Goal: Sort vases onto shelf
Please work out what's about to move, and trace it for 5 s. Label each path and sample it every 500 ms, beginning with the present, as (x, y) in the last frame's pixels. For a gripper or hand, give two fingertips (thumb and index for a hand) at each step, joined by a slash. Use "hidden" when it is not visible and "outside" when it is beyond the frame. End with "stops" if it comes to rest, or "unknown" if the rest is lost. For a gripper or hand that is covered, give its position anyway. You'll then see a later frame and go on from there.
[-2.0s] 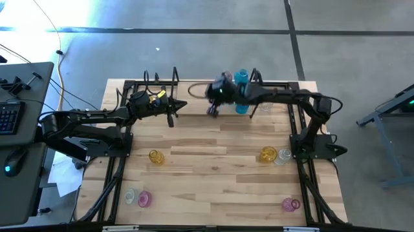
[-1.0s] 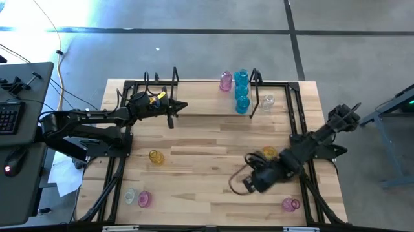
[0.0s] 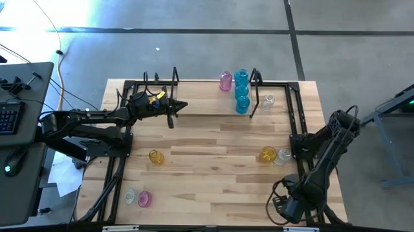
pink glass vase: hidden hidden hidden hidden hidden (252, 171) (235, 134) (225, 107) (227, 94) stops
robot's right gripper: (290, 207)/(303, 204) (290, 206)/(303, 202) (289, 207)/(301, 203) (290, 205)/(296, 203) (281, 198)/(286, 196) (253, 169)/(257, 165) (238, 129)/(239, 124) (225, 103)/(225, 97) (228, 91)/(228, 86) stops

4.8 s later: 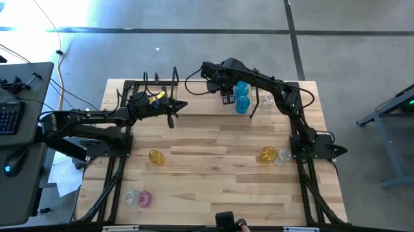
human hand: (239, 229)/(237, 222) (237, 228)/(237, 220) (236, 228)/(236, 219) (236, 227)/(237, 218) (234, 226)/(236, 216) (235, 226)/(237, 216) (235, 229)/(236, 221) (233, 231)/(232, 225) (236, 231)/(235, 224) outside (255, 231)/(254, 226)
robot's right gripper: (226, 90)/(225, 85) (226, 92)/(225, 87) (226, 93)/(225, 87) (226, 93)/(225, 86) (226, 92)/(225, 84) (225, 89)/(224, 81) (224, 88)/(224, 80) (218, 89)/(218, 89) (221, 89)/(221, 88) (219, 88)/(219, 88) (235, 86)/(235, 86)

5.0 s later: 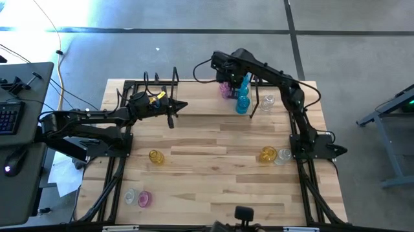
robot's right gripper: (235, 86)/(235, 86) (232, 87)/(232, 87) (232, 87)/(232, 87) (234, 87)/(234, 87) (232, 88)/(232, 88) (233, 89)/(233, 89) (232, 89)/(232, 89) (235, 89)/(235, 89) (232, 88)/(232, 88) (225, 87)/(225, 87) (195, 101)/(195, 101)

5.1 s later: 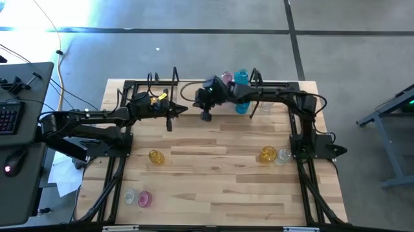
pink glass vase: (145, 199) (145, 199) (145, 199) (145, 199) hidden hidden hidden hidden hidden (179, 171) (201, 140)
robot's left gripper: (188, 109)/(188, 109) (187, 132)/(187, 132) (167, 155)/(167, 155) (152, 177)/(152, 181) (145, 197)/(147, 205) (139, 195)/(141, 204) (141, 195)/(143, 204) (140, 197)/(141, 200) (148, 196)/(148, 196) (175, 171)/(175, 172) (195, 141)/(195, 141)
robot's right gripper: (193, 104)/(193, 104) (205, 114)/(205, 114) (223, 117)/(223, 117) (223, 120)/(223, 120) (222, 122)/(222, 122) stops

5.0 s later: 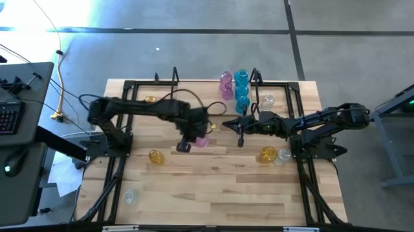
robot's left gripper: (195, 141)/(195, 141) (200, 134)/(200, 135) (195, 136)/(194, 138) (197, 135)/(194, 139) (201, 136)/(199, 139) (203, 133)/(203, 134) (192, 121)/(192, 121) (190, 118)/(190, 118) stops
robot's right gripper: (222, 124)/(222, 124) (223, 125)/(223, 125) (223, 124)/(223, 124) (223, 124)/(223, 124) (222, 128)/(222, 128) (216, 132)/(216, 129) (200, 142)/(202, 130) (196, 139)/(199, 128) (195, 141)/(196, 132) (194, 139)/(195, 133) (196, 135)/(197, 130)

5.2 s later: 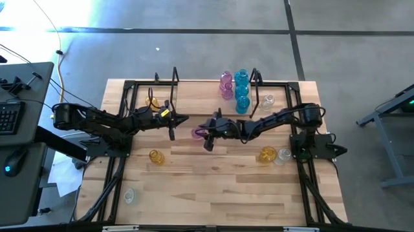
pink glass vase: (198, 133) (209, 118) (220, 103) (222, 103) stops
robot's right gripper: (196, 132)/(198, 127) (209, 113)/(211, 108) (217, 104)/(220, 99) (221, 104)/(224, 100) (223, 103)/(226, 98) (223, 103)/(226, 99) (223, 103)/(227, 99) (223, 103)/(227, 99) (222, 104)/(227, 98) (221, 102)/(225, 96) (223, 109)/(225, 105)

